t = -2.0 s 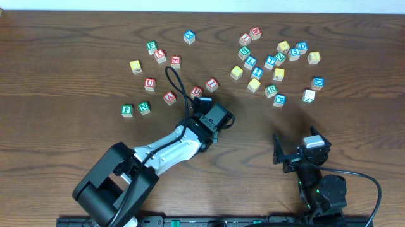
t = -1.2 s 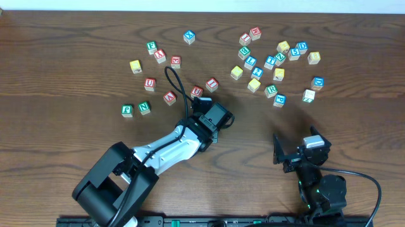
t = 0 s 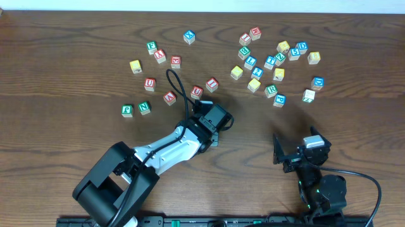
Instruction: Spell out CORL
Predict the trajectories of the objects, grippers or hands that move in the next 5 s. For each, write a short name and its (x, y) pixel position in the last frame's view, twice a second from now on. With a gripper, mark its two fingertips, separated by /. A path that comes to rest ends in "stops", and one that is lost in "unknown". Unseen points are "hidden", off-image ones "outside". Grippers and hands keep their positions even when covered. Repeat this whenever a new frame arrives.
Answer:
robot's left gripper: (196, 130)/(208, 132) (196, 130)/(208, 132) (197, 128)/(209, 129) (197, 121)/(210, 123) (179, 108)/(195, 112) (122, 102)/(141, 102) (93, 104)/(115, 100) (92, 104)/(124, 100) (113, 100)/(145, 105) stops
robot's right gripper: (275, 135)/(308, 127) (275, 135)/(308, 127) (275, 135)/(308, 127) (275, 135)/(308, 127) (275, 135)/(308, 127) (275, 135)/(308, 127) (275, 135)/(308, 127) (271, 137)/(303, 127) (264, 141)/(295, 123) (268, 77)/(303, 63) (270, 74)/(305, 63)

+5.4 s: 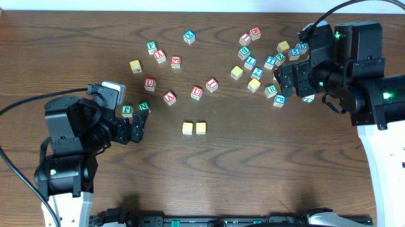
robot's right gripper: (276, 72)/(312, 62) (280, 71)/(318, 64) (265, 69)/(298, 61) (263, 72)/(294, 66) (262, 85)/(288, 80) (261, 89)/(285, 84) (267, 91)/(290, 87) (265, 92)/(285, 88) (262, 91)/(282, 87) (261, 91)/(279, 86) (261, 96)/(278, 91)

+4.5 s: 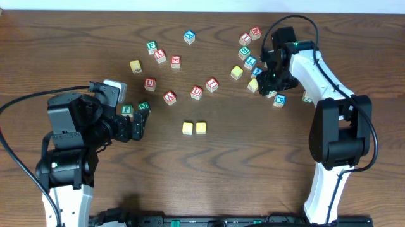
robot's right gripper: (261, 91)/(279, 86) (261, 96)/(278, 91) (267, 92)/(278, 89) (268, 93)/(278, 90) (271, 92)/(276, 90) (271, 93)/(276, 91) (255, 82)/(260, 81) (236, 90)/(242, 88) (223, 131)/(229, 130) (225, 130)/(230, 130) (222, 130)/(227, 130)

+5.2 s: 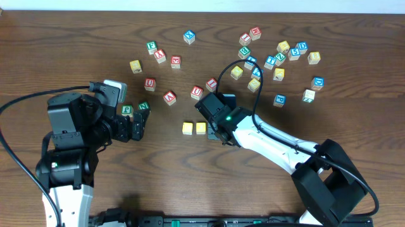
robot's right gripper: (220, 128)/(225, 128) (216, 128)/(222, 128) (213, 131)/(218, 131) (213, 131)/(218, 131) (215, 133)/(220, 133) (214, 132)/(219, 132) (212, 127)/(218, 127) (212, 128)/(217, 129) (212, 129)/(217, 129) (211, 130)/(218, 130) (211, 132)/(219, 133)

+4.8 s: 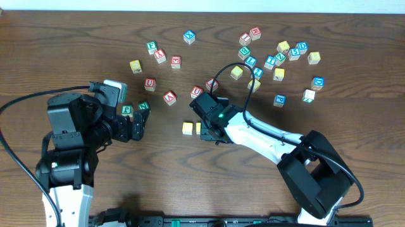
robot's right gripper: (211, 132)/(219, 133) (211, 132)/(220, 133) (210, 133)/(221, 133) (210, 131)/(220, 131) (205, 113)/(219, 113) (224, 55)/(252, 62) (236, 50)/(265, 60) (236, 45)/(263, 56) (249, 45)/(275, 58) (248, 47)/(272, 61) (245, 54)/(266, 67)

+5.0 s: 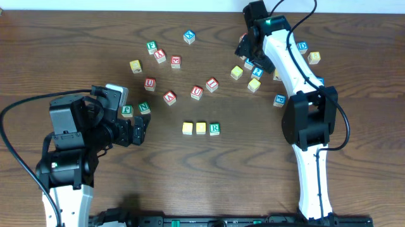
robot's right gripper: (245, 54)/(266, 67) (245, 57)/(263, 68) (244, 51)/(261, 62) (243, 55)/(260, 65) stops

